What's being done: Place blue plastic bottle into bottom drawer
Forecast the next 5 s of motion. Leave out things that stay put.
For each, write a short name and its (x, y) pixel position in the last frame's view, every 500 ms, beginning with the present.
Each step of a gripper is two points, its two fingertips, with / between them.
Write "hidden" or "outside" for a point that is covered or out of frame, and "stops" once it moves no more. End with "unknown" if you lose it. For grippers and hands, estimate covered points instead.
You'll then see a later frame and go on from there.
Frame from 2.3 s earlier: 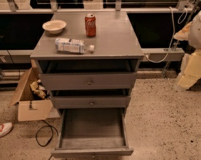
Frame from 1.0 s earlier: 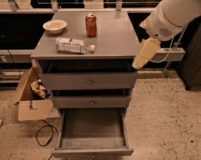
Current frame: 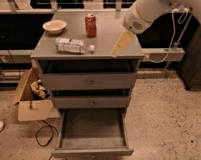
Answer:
clear plastic bottle with blue label: (74, 46) (74, 46) (74, 46) (74, 46) (74, 46) (72, 46) (73, 44) (78, 41) (82, 50) (85, 65) (88, 81)
robot gripper with yellow fingers: (114, 56)/(114, 52) (101, 53)/(101, 48) (87, 51)/(88, 46) (77, 51)/(78, 45) (70, 52)/(72, 45) (69, 50)/(71, 44) (71, 48)/(73, 43) (78, 47)/(80, 41) (82, 57)/(84, 51) (85, 71)/(87, 66) (88, 86)/(90, 81)

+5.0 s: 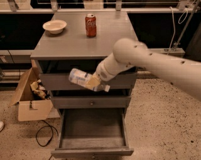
clear plastic bottle with blue label: (88, 81) (90, 93) (90, 98) (91, 110) (91, 122) (91, 125) (95, 127) (99, 127) (100, 128) stops
robot gripper with yellow fingers: (88, 86)/(90, 81) (88, 98)/(90, 93) (88, 103)/(90, 98) (89, 114)/(91, 110) (90, 125)/(92, 121) (90, 128)/(91, 124) (94, 130)/(95, 126) (98, 130)/(99, 127) (99, 131)/(101, 127) stops

